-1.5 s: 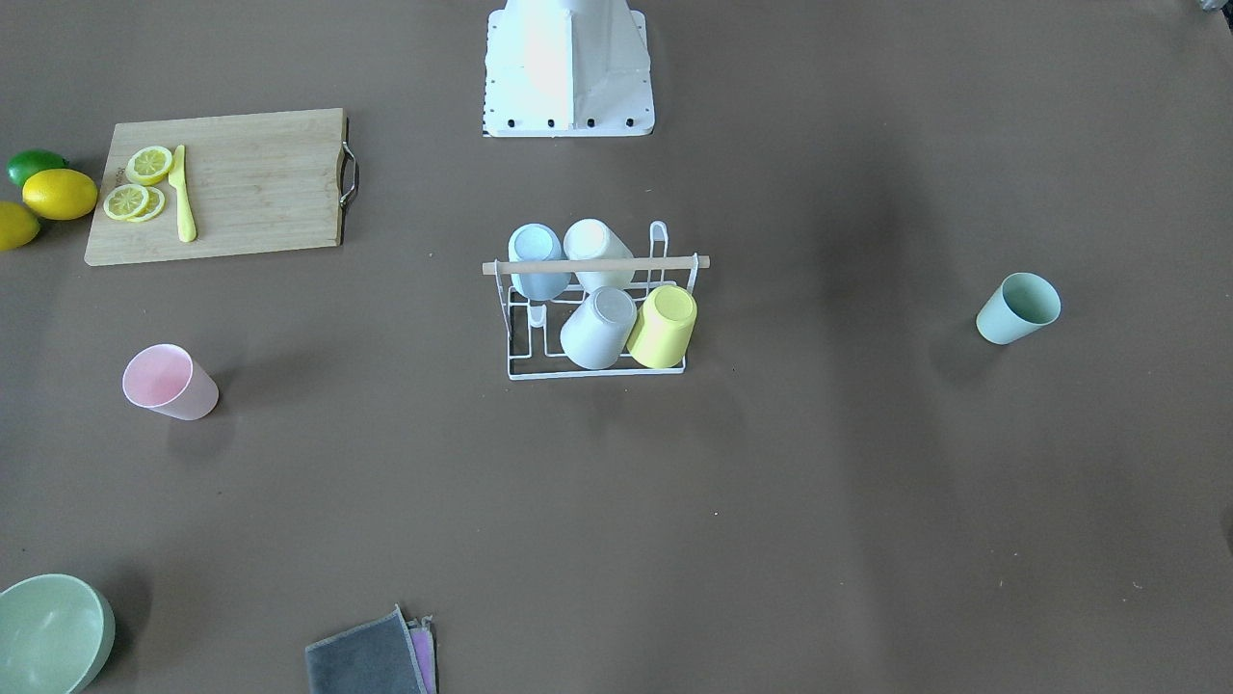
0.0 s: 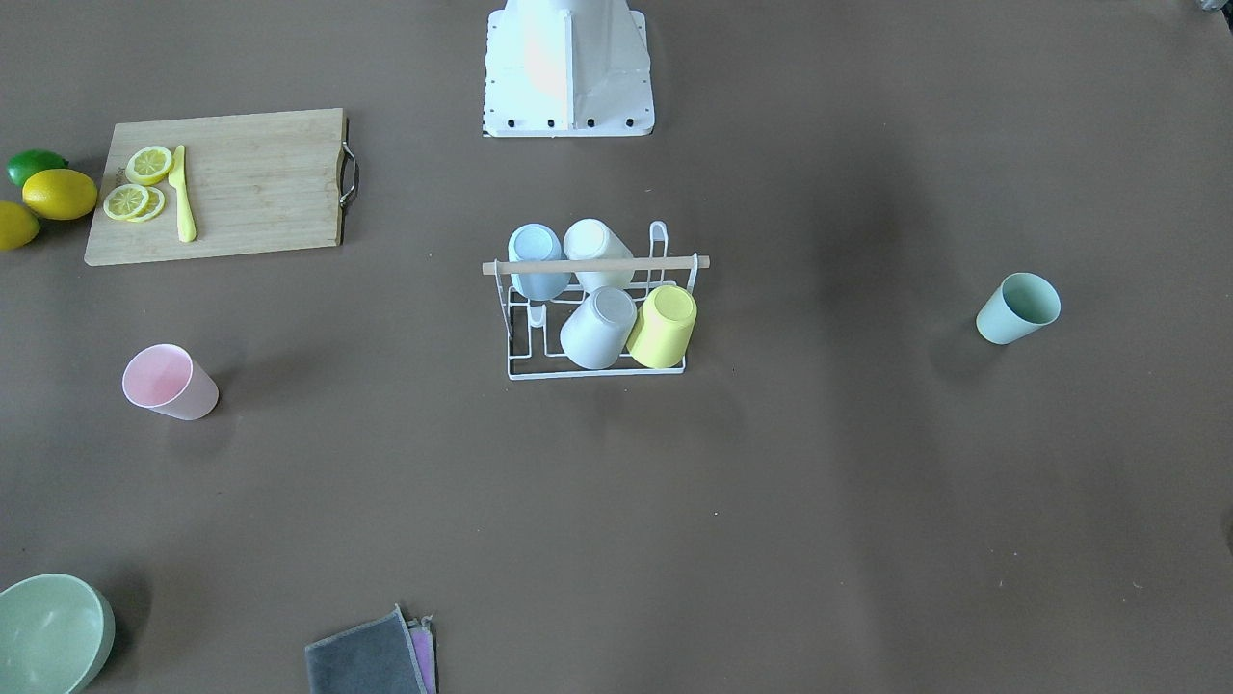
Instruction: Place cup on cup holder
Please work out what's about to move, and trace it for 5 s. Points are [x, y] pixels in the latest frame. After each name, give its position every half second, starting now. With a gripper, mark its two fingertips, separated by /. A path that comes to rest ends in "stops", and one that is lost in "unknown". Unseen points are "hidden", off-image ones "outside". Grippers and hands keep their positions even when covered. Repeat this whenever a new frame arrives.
robot's left gripper: outside outside outside outside outside outside outside outside/[1173, 356] [1199, 351]/[1120, 345] [1144, 346]/[1069, 338] [1111, 343]/[1040, 333]
robot's right gripper: outside outside [41, 310]/outside [102, 348]/[12, 398] [190, 360]/[113, 414] [226, 353]/[165, 416] [237, 345]/[194, 411] [246, 346]/[212, 413] [240, 347]/[210, 414] [238, 348]/[210, 414] [230, 349]/[203, 415]

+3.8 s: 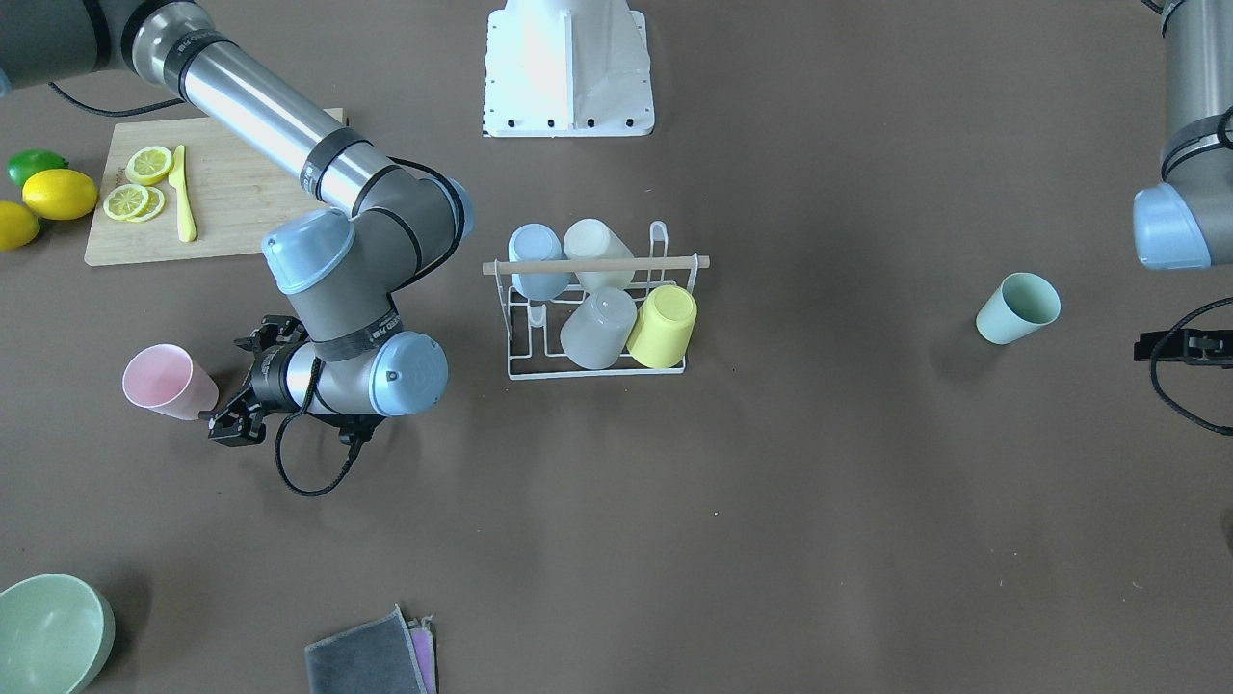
pink cup: [172, 382] [172, 382] [172, 382] [171, 382] [170, 382] [170, 382] [169, 382] [168, 382] [163, 382] [153, 383] [142, 384]
robot's left gripper: [1218, 358]/[1138, 351] [1170, 347]/[1092, 340] [1118, 343]/[1045, 334] [1099, 350]/[1030, 341] [1081, 362]/[1016, 356] [1056, 359]/[992, 350] [1037, 345]/[976, 332] [1047, 335]/[986, 320] [1037, 336]/[977, 319] [1032, 334]/[971, 318] [1037, 327]/[977, 308]
robot's right gripper: [241, 348]/[210, 414] [241, 347]/[212, 413] [232, 350]/[205, 416] [225, 348]/[198, 414] [214, 350]/[188, 416] [199, 359]/[174, 427] [190, 360]/[165, 428] [182, 359]/[156, 425] [174, 360]/[148, 427] [162, 360]/[135, 427] [156, 359]/[128, 425]

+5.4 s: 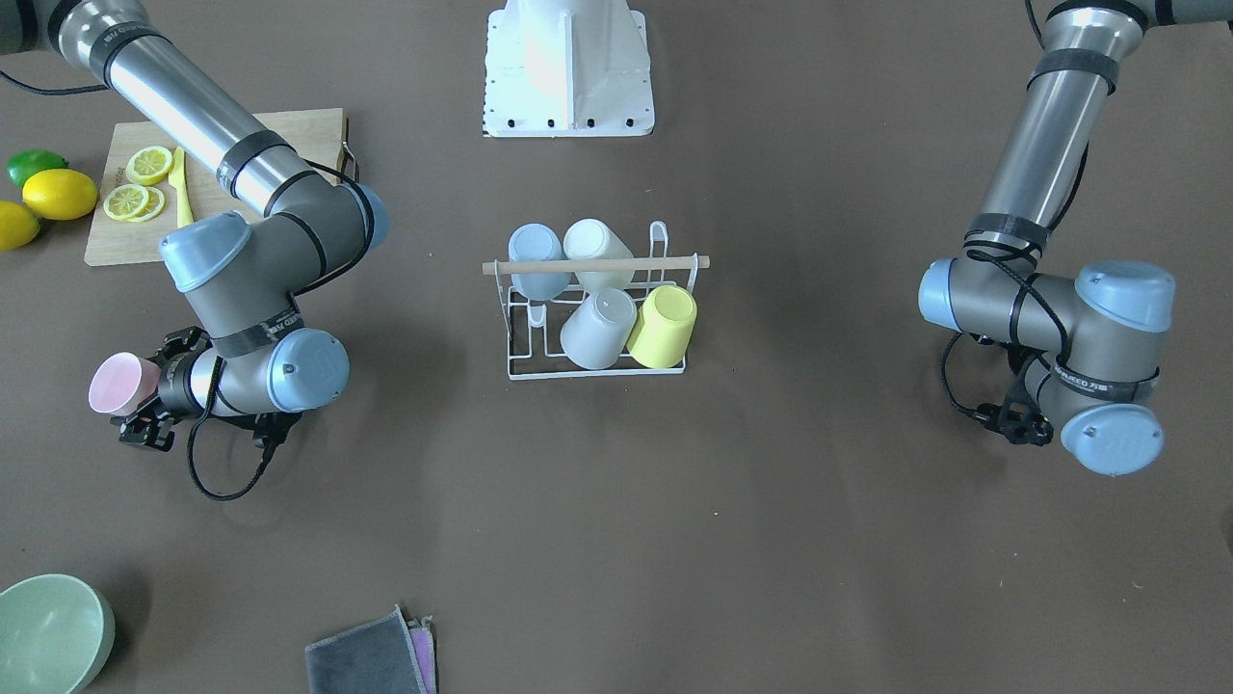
pink cup: [133, 386] [99, 383] [66, 380] [95, 387] [137, 395] [177, 404] [193, 415] [208, 427] [219, 434] stops
mint green cup: hidden hidden hidden hidden hidden [1073, 300] [1070, 311] [1067, 321] [1040, 325] [975, 319] [910, 313]
robot's left gripper: [1036, 324]/[976, 305] [1031, 320]/[972, 302] [1025, 316]/[972, 300] [1024, 304]/[980, 291] [1054, 293]/[1008, 276] [1100, 295]/[1047, 280] [1105, 296]/[1048, 283] [1099, 306]/[1042, 293] [1071, 345]/[1015, 327] [974, 371]/[921, 346] [907, 358]/[855, 324]
robot's right gripper: [144, 368]/[121, 420] [124, 365]/[96, 417] [96, 359]/[62, 414] [71, 369]/[35, 427] [121, 371]/[94, 433] [182, 383]/[170, 446] [210, 393]/[202, 455] [221, 416]/[212, 477] [229, 424]/[220, 486] [234, 421]/[221, 485] [248, 423]/[223, 489]

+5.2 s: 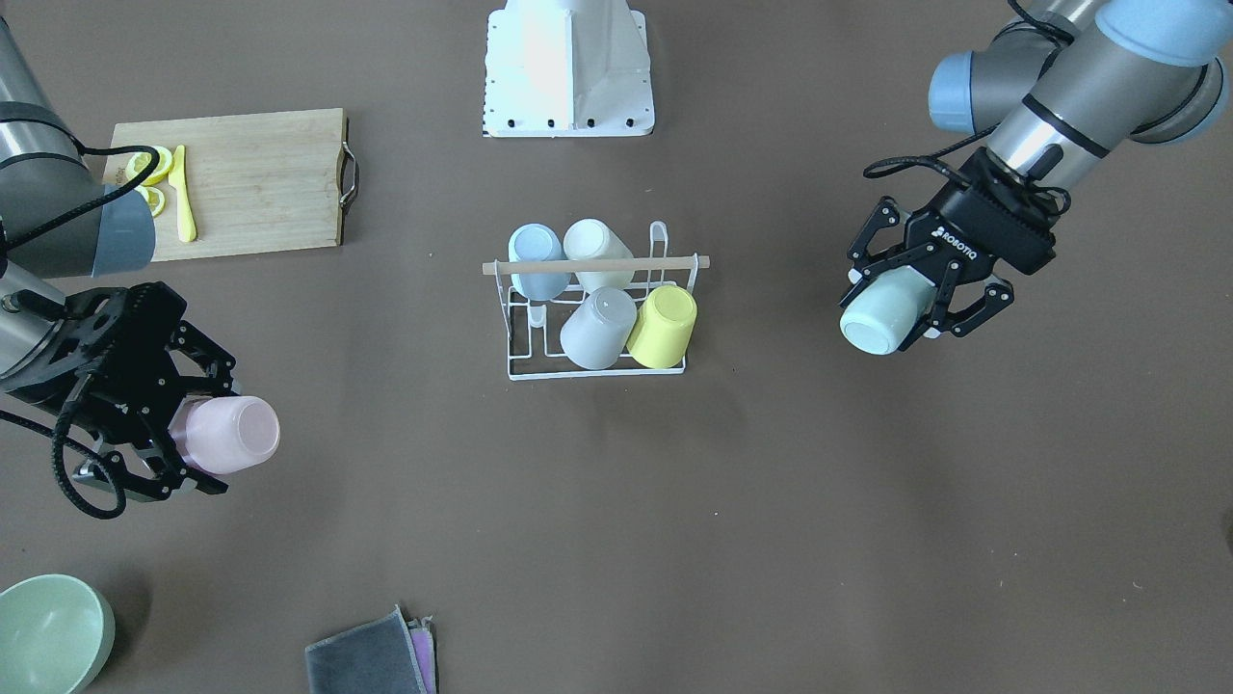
pink cup: [225, 434] [250, 413] [274, 394] [303, 377] [360, 342] [428, 301] [481, 277] [498, 296] [515, 315] stops
mint green cup: [888, 310] [806, 253] [729, 197] [698, 159] [685, 162] [679, 180] [671, 193] [660, 196] stops
robot's left gripper: [897, 351]/[845, 313] [834, 305]/[785, 255] [722, 244]/[677, 191] [693, 189]/[645, 145] [711, 204]/[661, 169] [694, 216]/[643, 183] [676, 226]/[626, 193] [661, 233]/[612, 200] [658, 229]/[610, 197] [661, 226]/[615, 193] [670, 225]/[624, 193]
robot's right gripper: [256, 422]/[226, 489] [286, 409]/[241, 478] [337, 389]/[282, 459] [362, 374]/[305, 444] [447, 313]/[398, 382] [504, 263]/[463, 328] [530, 267]/[497, 333] [544, 296]/[515, 358] [561, 304]/[532, 363] [571, 314]/[543, 371] [565, 307]/[542, 366]

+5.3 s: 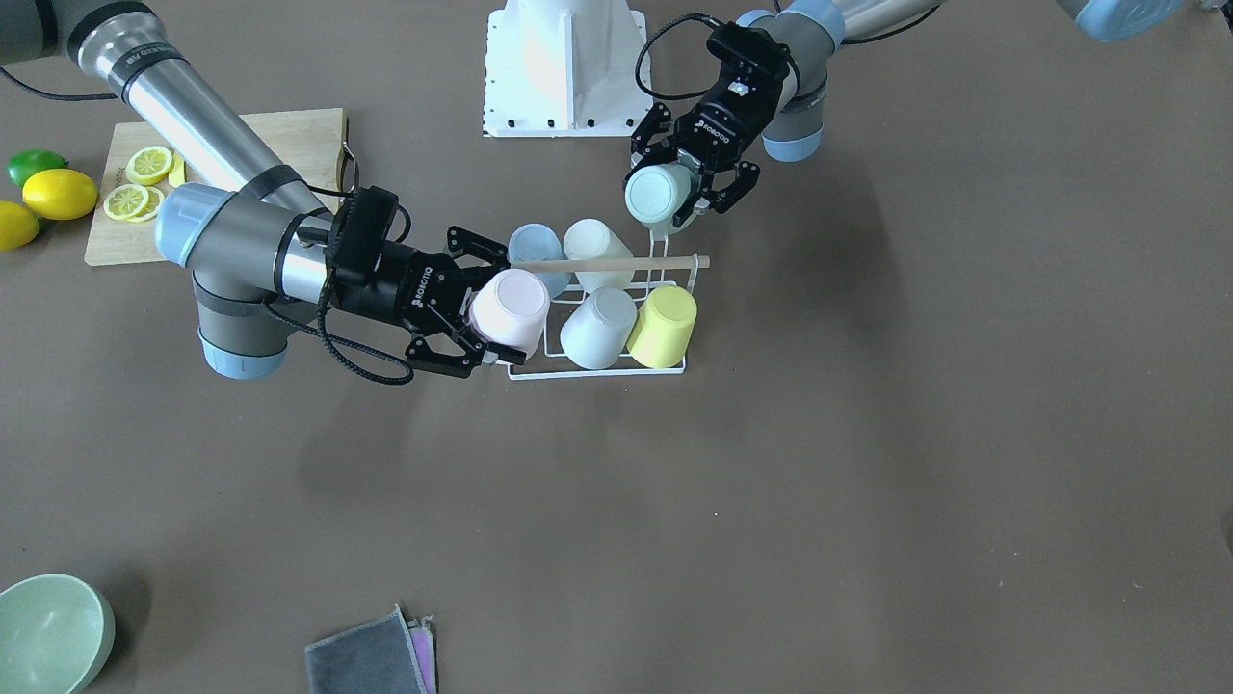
pink cup: [507, 314] [513, 293] [519, 281] [528, 286] [536, 290] [543, 294] [546, 296] [545, 303] [541, 316] [537, 328] [536, 332]
mint green cup: [659, 197] [656, 199] [656, 202] [658, 207] [660, 211] [661, 220] [661, 235] stops
robot's left gripper: [670, 226]/[623, 194] [667, 227]/[620, 195] [663, 234]/[617, 203] [664, 236]/[617, 206] [668, 239]/[621, 209] [671, 247]/[625, 217] [685, 249]/[625, 209] [692, 247]/[628, 206] [710, 228]/[637, 184] [735, 251]/[654, 212] [849, 343]/[755, 308]
robot's right gripper: [548, 299]/[531, 360] [549, 271]/[541, 332] [554, 262]/[549, 322] [563, 269]/[558, 329] [574, 274]/[570, 333] [573, 279]/[569, 337] [576, 280]/[572, 338] [577, 282]/[573, 340] [571, 274]/[566, 349] [561, 286]/[553, 362] [547, 333]/[528, 414]

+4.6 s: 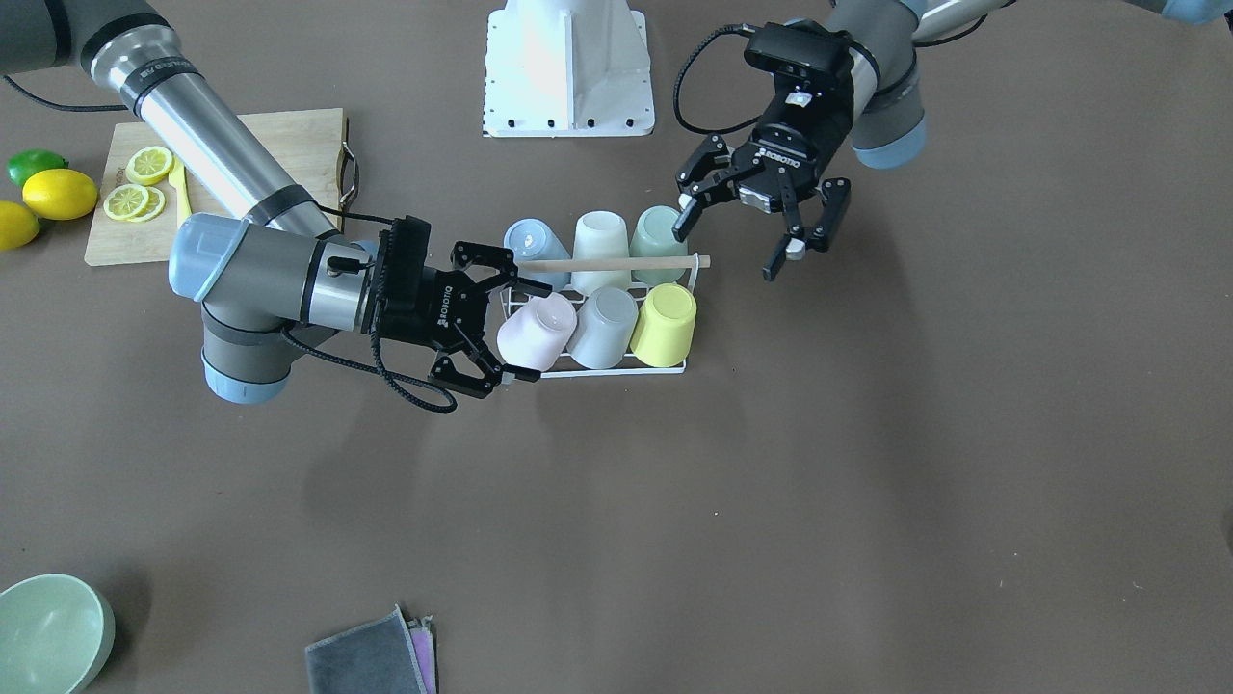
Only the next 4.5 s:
robot's left gripper: [761, 281]/[677, 245] [884, 359]/[789, 326] [1066, 393]/[967, 369] [1231, 389]/[1125, 369] outside/[1210, 331] outside outside outside outside outside
robot's right gripper: [555, 297]/[545, 375] [547, 342]/[524, 423] [519, 391]/[475, 465] [448, 417]/[382, 473] [325, 414]/[242, 446] [204, 363]/[115, 386] [61, 317]/outside outside outside outside

